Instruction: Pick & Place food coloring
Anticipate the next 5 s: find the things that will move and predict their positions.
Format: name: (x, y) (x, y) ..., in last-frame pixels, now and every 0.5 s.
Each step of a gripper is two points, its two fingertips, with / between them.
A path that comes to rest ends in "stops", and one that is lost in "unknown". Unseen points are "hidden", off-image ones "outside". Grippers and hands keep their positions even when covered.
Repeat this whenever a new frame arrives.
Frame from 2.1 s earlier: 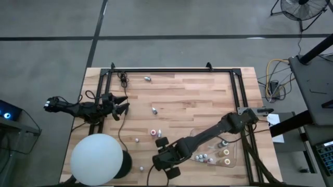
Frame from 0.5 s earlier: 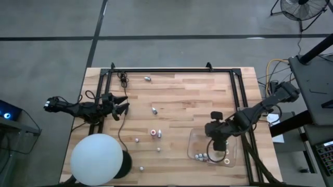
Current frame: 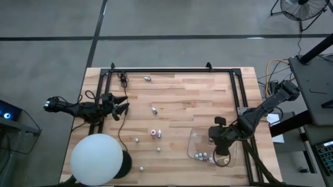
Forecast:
right gripper: (211, 137)/(212, 143) (213, 139)/(213, 145) (213, 139)/(214, 146) (211, 135)/(211, 146) (202, 127)/(202, 141) (190, 121)/(189, 136) (175, 117)/(174, 131) (162, 117)/(161, 130) (153, 121)/(152, 133) (152, 126)/(153, 138) (151, 128)/(153, 139)

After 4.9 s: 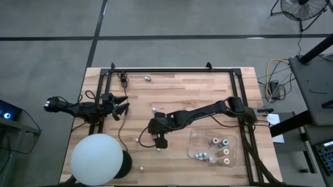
red food coloring bottle: (153, 134) (153, 134) (154, 131) (155, 125) (157, 118) (172, 120) (197, 130) (210, 143) (216, 150) (216, 152) (216, 153)
right gripper: (151, 128)/(153, 139) (152, 130)/(153, 138) (153, 128)/(154, 134) (154, 122)/(155, 128) (156, 115)/(157, 121) (171, 117)/(173, 123) (196, 126)/(198, 133) (209, 140)/(211, 146) (214, 147)/(217, 152) (215, 148)/(217, 154) (215, 150)/(217, 155)

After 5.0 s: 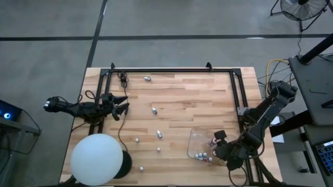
left gripper: (128, 97)/(130, 104) (128, 97)/(130, 104) (128, 97)/(130, 104) (128, 97)/(130, 104) (128, 97)/(130, 104) (127, 96)/(128, 103) (126, 96)/(127, 102) (120, 88)/(123, 94) (110, 70)/(116, 74) (123, 64)/(126, 69) (131, 69)/(131, 75)
right gripper: (215, 150)/(217, 155) (214, 150)/(218, 157) (213, 148)/(218, 158) (208, 144)/(213, 155) (199, 128)/(198, 139) (194, 118)/(191, 129) (188, 108)/(185, 118) (185, 102)/(181, 112) (185, 100)/(180, 110) (183, 98)/(178, 109) (182, 106)/(179, 118)

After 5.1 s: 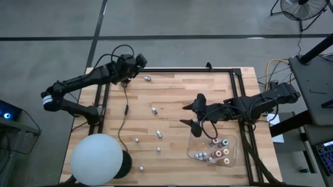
left gripper: (132, 71)/(132, 76) (142, 71)/(140, 76) (148, 72)/(145, 77) (148, 75)/(146, 80) stops
right gripper: (182, 108)/(179, 120) (185, 114)/(184, 127) (186, 118)/(187, 132) (186, 117)/(187, 131) (186, 117)/(187, 131) (186, 116)/(186, 129) (186, 114)/(185, 127) (185, 113)/(185, 126) (185, 112)/(185, 125) stops

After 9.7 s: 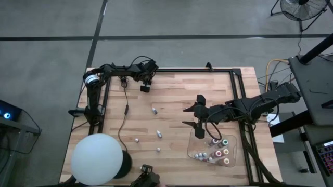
small white-capped dropper bottle: hidden hidden hidden hidden hidden hidden (192, 104) (191, 116) (190, 119) stops
left gripper: (148, 77)/(147, 81) (148, 77)/(147, 81) (152, 83)/(151, 86) (162, 85)/(161, 88) (172, 87)/(171, 91) (184, 94)/(184, 97) (191, 105)/(191, 108) (191, 116)/(191, 119) (191, 118)/(190, 121) stops
right gripper: (183, 111)/(182, 122) (182, 111)/(182, 122) (182, 108)/(181, 119) (192, 100)/(191, 111) (201, 93)/(200, 104) (210, 85)/(208, 99) (208, 88)/(208, 102) (195, 103)/(196, 117) (191, 112)/(192, 124) (191, 113)/(192, 123) (191, 115)/(192, 122)

